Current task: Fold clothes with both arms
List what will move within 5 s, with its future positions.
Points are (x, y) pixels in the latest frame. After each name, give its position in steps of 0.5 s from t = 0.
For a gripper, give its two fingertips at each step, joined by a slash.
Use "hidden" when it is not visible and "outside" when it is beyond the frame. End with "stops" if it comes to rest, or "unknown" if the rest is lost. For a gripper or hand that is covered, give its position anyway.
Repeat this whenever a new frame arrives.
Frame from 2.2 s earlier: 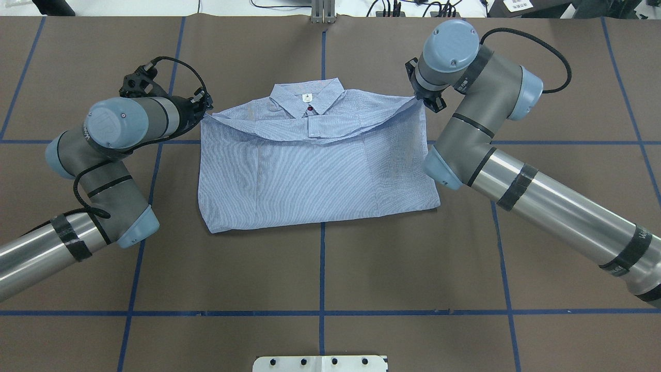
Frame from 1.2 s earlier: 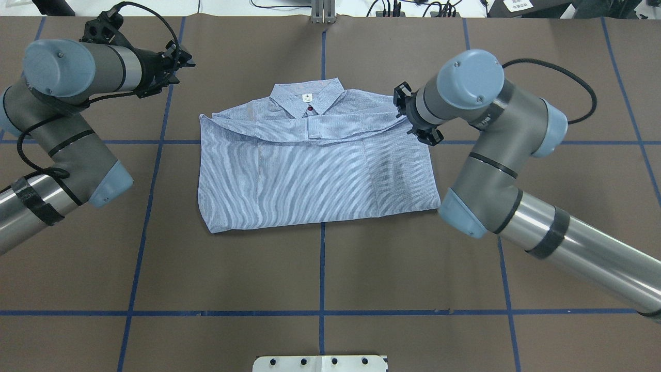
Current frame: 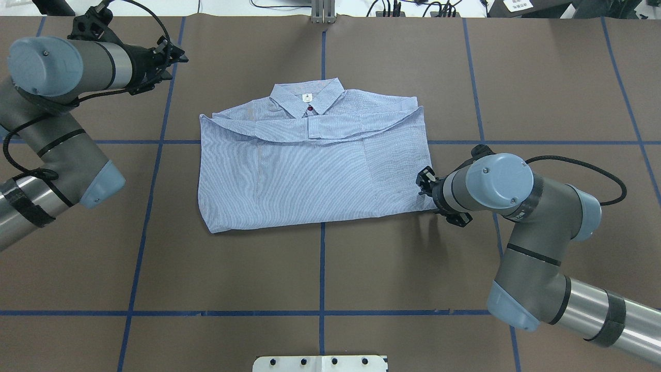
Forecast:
light blue striped shirt: (316, 160) (316, 160) (316, 160) (318, 162) (339, 205) (361, 250) (367, 260) stops
robot's left gripper: (170, 75)/(185, 58) (168, 74)/(182, 58) (167, 74)/(181, 57) (167, 72)/(182, 56) (175, 75)/(190, 58) (195, 107)/(210, 91) (221, 175)/(237, 157) (236, 252)/(255, 231) (242, 277)/(260, 256) stops
robot's right gripper: (423, 192)/(436, 209) (424, 191)/(438, 207) (430, 195)/(433, 200) (438, 206)/(438, 207) (437, 293)/(438, 294) outside (416, 341)/outside (418, 214)/(447, 248) (431, 179)/(461, 209) stops

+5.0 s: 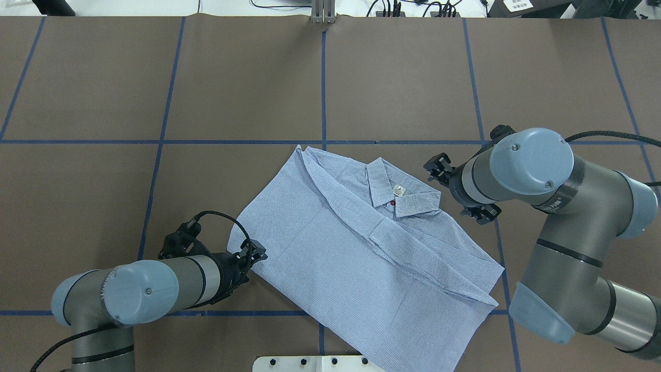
light blue striped shirt: (367, 260) (367, 260) (367, 260) (367, 252) (335, 214) (311, 186) stops
robot's left gripper: (246, 275)/(263, 255) (248, 273)/(265, 253) (254, 267)/(264, 255) (256, 237)/(256, 237) (251, 146)/(251, 146) (262, 94)/(262, 93) (233, 93)/(254, 75) (176, 88)/(198, 69) (159, 91)/(181, 72) (153, 93)/(175, 75) (150, 91)/(173, 73)
robot's right gripper: (432, 179)/(463, 210) (432, 182)/(462, 212) (431, 183)/(461, 213) (429, 184)/(459, 214) (424, 187)/(454, 217) (409, 191)/(440, 221) (361, 189)/(391, 217) (318, 219)/(353, 238) (311, 253)/(351, 254) (314, 268)/(352, 259) (345, 276)/(383, 262)

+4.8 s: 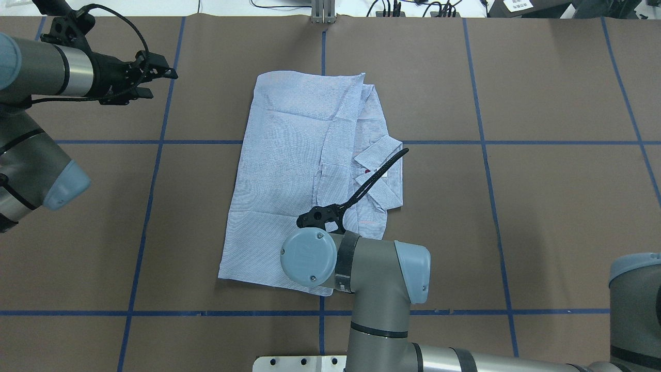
robot's left gripper: (152, 93)/(175, 75) (147, 88)/(170, 69) (141, 81)/(164, 62) (138, 80)/(161, 60) (130, 84)/(153, 64) (128, 84)/(151, 65) (128, 84)/(151, 65) (128, 84)/(151, 64) (127, 83)/(150, 63) (124, 83)/(147, 63) (117, 78)/(140, 58)
robot's right gripper: (330, 272)/(367, 260) (385, 287)/(423, 270) (387, 288)/(426, 271) (352, 250)/(391, 236) (330, 224)/(365, 211) (347, 210)/(381, 196) (390, 203)/(425, 187) (406, 200)/(442, 183) (369, 181)/(406, 166) (348, 166)/(384, 153) (380, 147)/(415, 133)

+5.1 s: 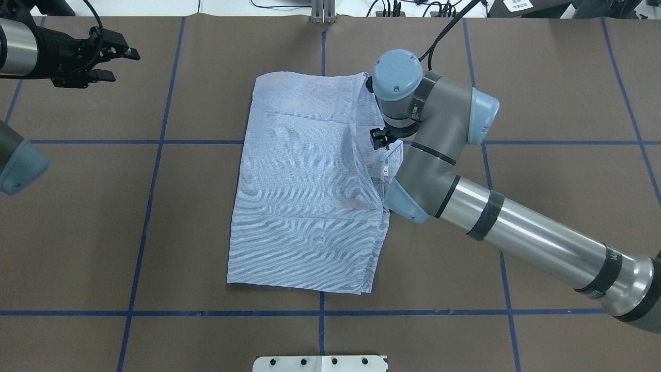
robot's right gripper: (387, 146)/(421, 132) (393, 140)/(429, 127) (371, 128)/(410, 122) (344, 160)/(381, 178) (336, 216)/(362, 248) (338, 253)/(361, 287) (344, 258)/(364, 290) (348, 260)/(368, 292) (354, 267)/(370, 292) (356, 273)/(365, 286) (361, 278)/(362, 280)

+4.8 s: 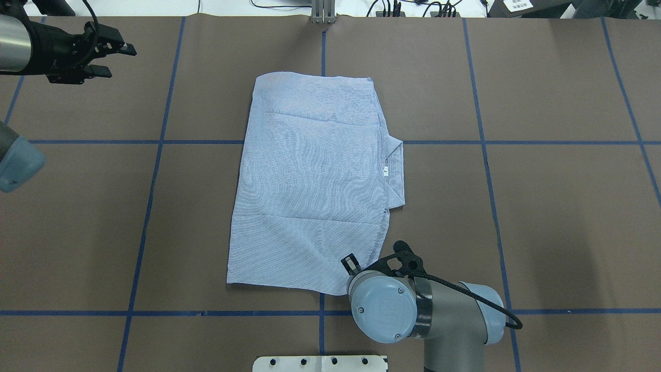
light blue striped shirt: (311, 184) (319, 191) (325, 197) (326, 198) (326, 198) (326, 198) (326, 198) (326, 198) (326, 198) (326, 200) (325, 212)
robot's left gripper: (111, 71)/(134, 52) (120, 89)/(145, 61) (187, 188)/(212, 160) (232, 278)/(254, 250) (235, 300)/(259, 274) (246, 306)/(269, 282) (250, 309)/(269, 290) (251, 309)/(268, 292) (257, 305)/(266, 295) (262, 300)/(263, 300) (244, 318)/(245, 317)
robot's right gripper: (359, 279)/(360, 280) (373, 280)/(374, 282) (383, 285)/(384, 286) (384, 285)/(385, 287) (385, 286)/(386, 287) (386, 286)/(387, 288) (386, 286)/(387, 288) (386, 286)/(387, 288) (386, 286)/(387, 288) (386, 287)/(387, 288) (390, 305)/(391, 307)

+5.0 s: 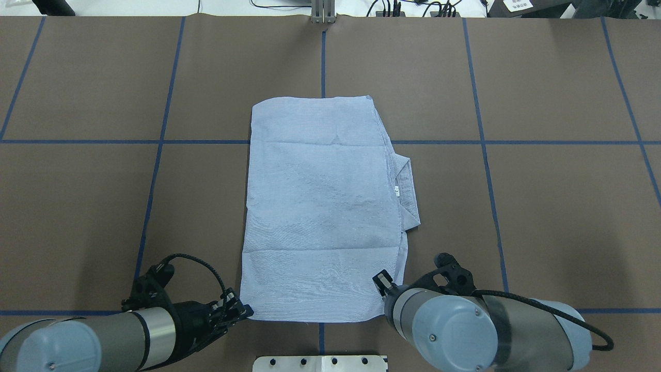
light blue striped shirt: (325, 211) (323, 221) (320, 230) (319, 218) (319, 206) (315, 193) (307, 177) (304, 170) (304, 167) (305, 165) (306, 160)
robot's left gripper: (246, 315)/(246, 315) (245, 345)/(245, 344) (243, 312)/(243, 312) (244, 256)/(245, 255) (251, 207)/(251, 206) (239, 176)/(240, 176) (232, 153)/(232, 152) (238, 154)/(238, 153) (235, 138)/(236, 137) (239, 127)/(239, 126) (242, 122)/(243, 121)
robot's right gripper: (389, 303)/(390, 305) (402, 326)/(404, 328) (391, 283)/(392, 284) (388, 225)/(389, 227) (383, 180)/(384, 182) (369, 146)/(370, 148) (354, 123)/(355, 124) (345, 122)/(346, 124) (349, 119)/(350, 120) stops

